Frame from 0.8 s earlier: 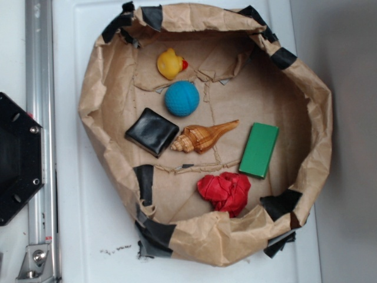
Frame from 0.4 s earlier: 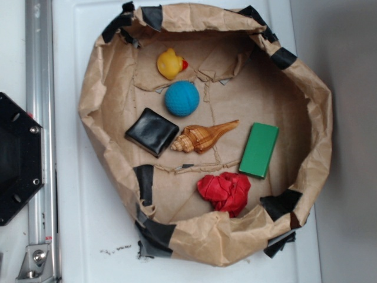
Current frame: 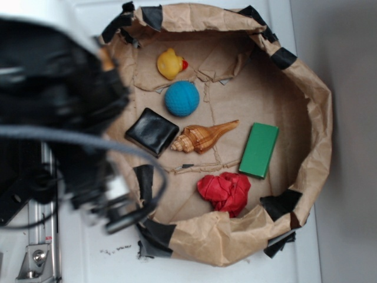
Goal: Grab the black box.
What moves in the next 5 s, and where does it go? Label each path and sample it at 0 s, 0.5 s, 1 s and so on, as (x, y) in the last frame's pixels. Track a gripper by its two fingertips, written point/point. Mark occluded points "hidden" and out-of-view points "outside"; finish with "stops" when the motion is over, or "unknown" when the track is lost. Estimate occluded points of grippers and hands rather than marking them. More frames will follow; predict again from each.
robot gripper: (71, 97)/(97, 174) (142, 90)/(168, 159) (144, 97)/(168, 159) (144, 98)/(166, 159) (144, 100)/(156, 159) (150, 102)/(149, 159) (157, 105)/(147, 158) (158, 108)/(148, 154) (160, 112)/(149, 150) (172, 109)/(163, 146) (193, 103)/(185, 142)

